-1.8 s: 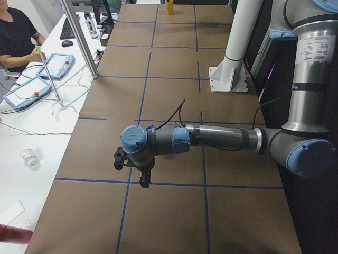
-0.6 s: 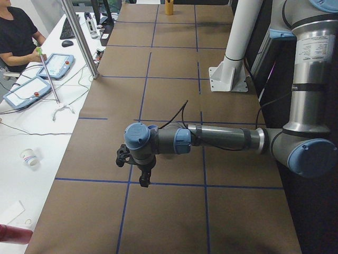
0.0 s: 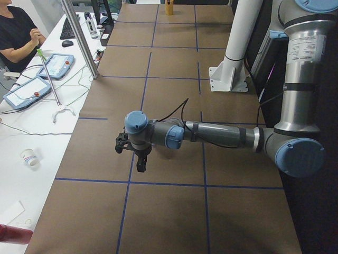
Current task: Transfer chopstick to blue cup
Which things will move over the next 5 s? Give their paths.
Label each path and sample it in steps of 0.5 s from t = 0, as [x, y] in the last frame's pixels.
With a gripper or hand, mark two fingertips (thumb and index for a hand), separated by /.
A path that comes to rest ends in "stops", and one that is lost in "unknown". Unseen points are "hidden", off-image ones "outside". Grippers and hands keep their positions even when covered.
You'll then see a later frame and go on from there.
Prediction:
blue cup: hidden hidden hidden [153, 126] [154, 104] [155, 82] [156, 70] stops
hand on the left: [37, 31]/[41, 34] [49, 34]/[53, 37] [61, 37]/[66, 40] [68, 39]/[73, 41] stops
robot's left gripper: [144, 170]/[148, 153] [145, 147]/[145, 132] [150, 144]/[151, 130] [152, 145]/[153, 135] [149, 125]/[149, 124] [151, 80]/[151, 80] [159, 72]/[159, 71] [161, 73]/[161, 72] [160, 73]/[160, 73] [161, 76]/[160, 72] [160, 76]/[158, 66]

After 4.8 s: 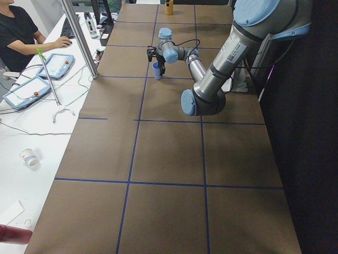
hand on the left: [67, 38]/[72, 41] [67, 38]/[72, 41] [67, 39]/[73, 41] [68, 39]/[73, 41] [68, 39]/[73, 41] [68, 39]/[73, 41] [68, 39]/[73, 41] [68, 39]/[73, 41] [68, 38]/[73, 41] [61, 36]/[65, 40] [39, 31]/[43, 35]
robot's left gripper: [161, 75]/[160, 68] [158, 77]/[156, 67] [157, 78]/[155, 67] [157, 78]/[155, 67] stops
robot's right gripper: [169, 7]/[167, 3] [170, 3]/outside outside outside outside outside outside outside outside outside outside

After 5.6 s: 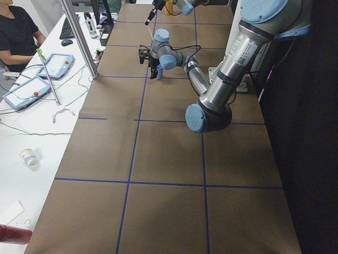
pink chopstick: [152, 37] hidden hidden hidden hidden hidden [154, 61] stops
robot's left gripper: [152, 79]/[150, 68] [152, 79]/[150, 68] [152, 79]/[150, 68] [152, 79]/[150, 68] [150, 87]/[149, 76] [145, 109]/[146, 97] [134, 139]/[139, 125] [135, 159]/[140, 141] [144, 169]/[147, 150] [151, 174]/[153, 156] [151, 181]/[155, 162]
robot's right gripper: [147, 26]/[147, 26] [152, 37]/[152, 37] [152, 40]/[152, 40] [154, 46]/[154, 45] [157, 42]/[156, 37] [153, 30]/[152, 25] [153, 10]/[151, 6] [159, 3]/outside [163, 5]/[161, 1] stops

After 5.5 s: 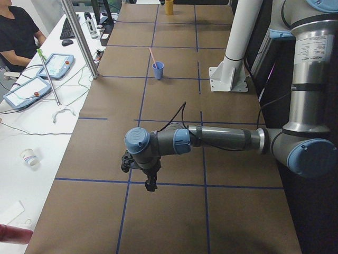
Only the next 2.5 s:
robot's left gripper: [155, 187]/[159, 168] [154, 187]/[158, 168] [152, 186]/[157, 168] [150, 186]/[155, 167] [150, 185]/[155, 166] [148, 184]/[154, 165]
robot's right gripper: [163, 6]/[161, 2] [168, 5]/[166, 1] [170, 4]/[168, 0] stops

